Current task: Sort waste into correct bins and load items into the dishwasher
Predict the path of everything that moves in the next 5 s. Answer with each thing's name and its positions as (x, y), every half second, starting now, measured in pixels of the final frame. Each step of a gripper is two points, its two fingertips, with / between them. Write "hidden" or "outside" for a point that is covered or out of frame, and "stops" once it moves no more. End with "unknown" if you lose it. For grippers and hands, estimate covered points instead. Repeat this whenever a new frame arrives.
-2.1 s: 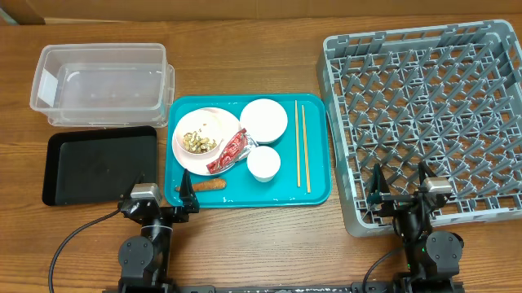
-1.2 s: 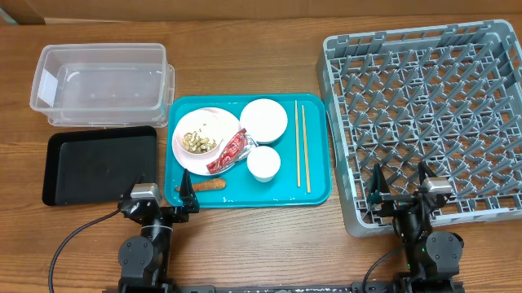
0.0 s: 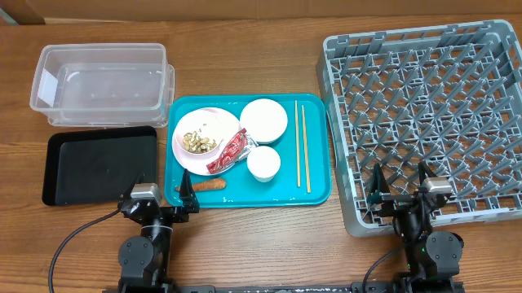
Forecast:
red and silver wrapper: (232, 151) (232, 151) (232, 151) (232, 151) (234, 144) (232, 130) (165, 52) (143, 89) (138, 94) stops
robot's left gripper: (143, 174)/(185, 171) (148, 176)/(189, 173) (148, 171)/(191, 164) (164, 149)/(205, 142) (208, 163)/(232, 163) (218, 158)/(218, 158) (145, 81)/(145, 81) (126, 93)/(143, 86) (208, 144)/(231, 143) (218, 160)/(237, 161) (215, 156)/(231, 157)
robot's right gripper: (377, 165)/(420, 163) (377, 167)/(417, 167) (383, 147)/(427, 153) (382, 148)/(425, 155) (385, 149)/(428, 157) stops

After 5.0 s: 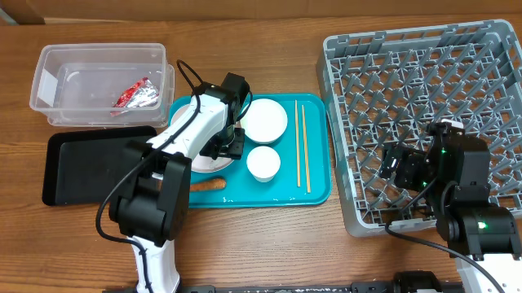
pink bowl: (195, 127) (194, 126) (194, 126) (194, 126) (194, 126) (194, 127) (191, 132) (171, 140) (143, 153) (140, 150) (137, 148)
rice and nut scraps: hidden hidden (194, 133) (194, 133) (194, 133) (194, 135) (192, 141) (170, 146) (139, 155) (138, 163) (136, 171)
robot's left gripper: (214, 156)/(232, 157) (220, 158)/(221, 158) (133, 70)/(134, 70) (158, 96)/(176, 89) (216, 123)/(229, 121) (215, 126)/(227, 124) (217, 135)/(217, 135) (193, 130)/(193, 130) (158, 139)/(158, 139) (136, 145)/(136, 145) (127, 133)/(127, 133)

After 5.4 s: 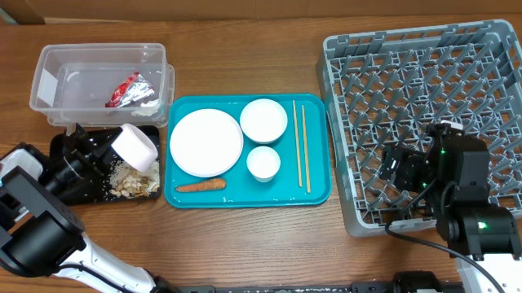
pink bowl: (135, 146) (160, 141) (186, 136) (198, 138) stops
white cup: (263, 164) (263, 164) (263, 164) (263, 164) (263, 164) (263, 164) (278, 131) (293, 105) (324, 116) (323, 116) (368, 107)
robot's left gripper: (122, 129)/(122, 129) (132, 130)/(132, 130) (207, 125)/(207, 125) (222, 135)/(223, 135) (223, 140)/(233, 140) (245, 158)/(259, 159) (274, 125)/(274, 125) (283, 110)/(283, 110) (311, 119)/(311, 119) (312, 119)/(313, 118) (254, 137)/(265, 133)
robot's right gripper: (385, 152)/(429, 160) (385, 152)/(429, 160) (385, 152)/(429, 160) (385, 152)/(429, 160) (385, 153)/(429, 161) (385, 153)/(429, 162) (380, 128)/(421, 136) (322, 131)/(330, 111) (322, 134)/(328, 114) (324, 128)/(328, 116) (341, 121)/(353, 120)

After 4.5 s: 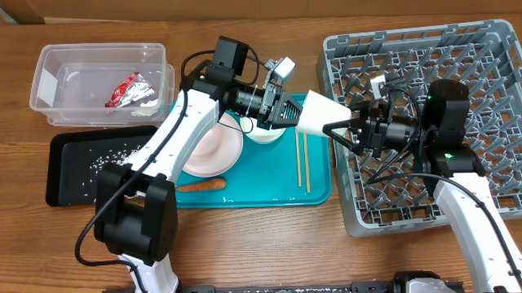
white cup: (323, 116) (368, 107) (458, 140) (496, 172) (488, 177) (488, 178) (489, 177) (489, 177) (489, 177) (489, 177) hidden
white bowl: (263, 120) (263, 120) (263, 120) (263, 120) (263, 120) (263, 120) (263, 120) (263, 120) (270, 122) (293, 119) (387, 48)
robot's left gripper: (312, 119)/(313, 118) (254, 137)/(265, 133) (173, 122)/(188, 117) (172, 123)/(187, 118) (172, 123)/(187, 118) (166, 127)/(187, 120) (144, 139)/(169, 130) stops
robot's right gripper: (324, 128)/(328, 116) (341, 121)/(353, 120) (489, 134)/(511, 154) (493, 160)/(513, 182) (482, 155)/(510, 187) (400, 87)/(429, 100) (280, 107)/(309, 102) (286, 120)/(298, 119) (292, 127)/(299, 127) (299, 135)/(299, 135) (420, 49)/(420, 49)

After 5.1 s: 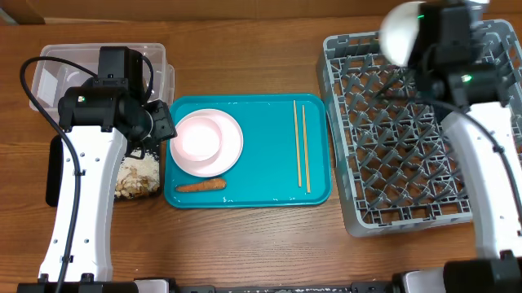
pink bowl: (198, 138) (198, 138) (198, 138) (198, 138) (198, 138) (198, 138) (201, 140) (228, 137) (294, 94) (360, 51) (477, 44)
white bowl: (405, 33) hidden hidden (508, 84) (472, 94) stops
pale pink plate: (206, 142) (206, 142) (206, 142) (206, 142) (206, 142) (206, 142) (206, 143) (210, 143) (228, 137) (247, 131) (250, 129)
robot's left gripper: (143, 138)/(169, 129) (143, 137)/(169, 127) (142, 136)/(170, 126) (142, 136)/(170, 125) (141, 136)/(170, 125) (120, 152)/(151, 136) (102, 163)/(133, 139) stops
robot's right gripper: (454, 47)/(454, 47) outside outside (511, 99)/(513, 99) (437, 86)/(467, 90) (259, 96)/(287, 88) (211, 151)/(230, 144) (248, 140)/(249, 140) (272, 131)/(272, 131) (382, 51)/(383, 51) outside

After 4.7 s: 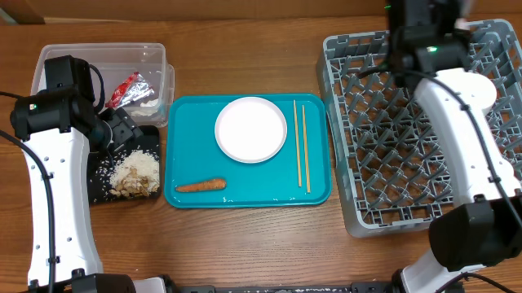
pink bowl: (454, 24) (493, 57) (450, 64) (439, 70) (427, 77) (417, 90) stops
pale pink plate: (250, 129) (250, 129) (250, 129) (250, 129) (250, 129) (250, 129) (250, 129) (264, 114) (312, 73) hidden hidden
carrot: (201, 186) (201, 186) (201, 186) (201, 186) (201, 186) (201, 186) (201, 186) (201, 191) (200, 196) stops
robot's right gripper: (474, 44)/(474, 44) (503, 67)/(503, 67) (464, 72)/(464, 72) (468, 76)/(468, 76) (436, 88)/(438, 87) (380, 101)/(407, 103) (275, 124)/(300, 120) (280, 147)/(281, 147) (355, 63)/(355, 63) (431, 83)/(431, 83) (383, 96)/(396, 97)

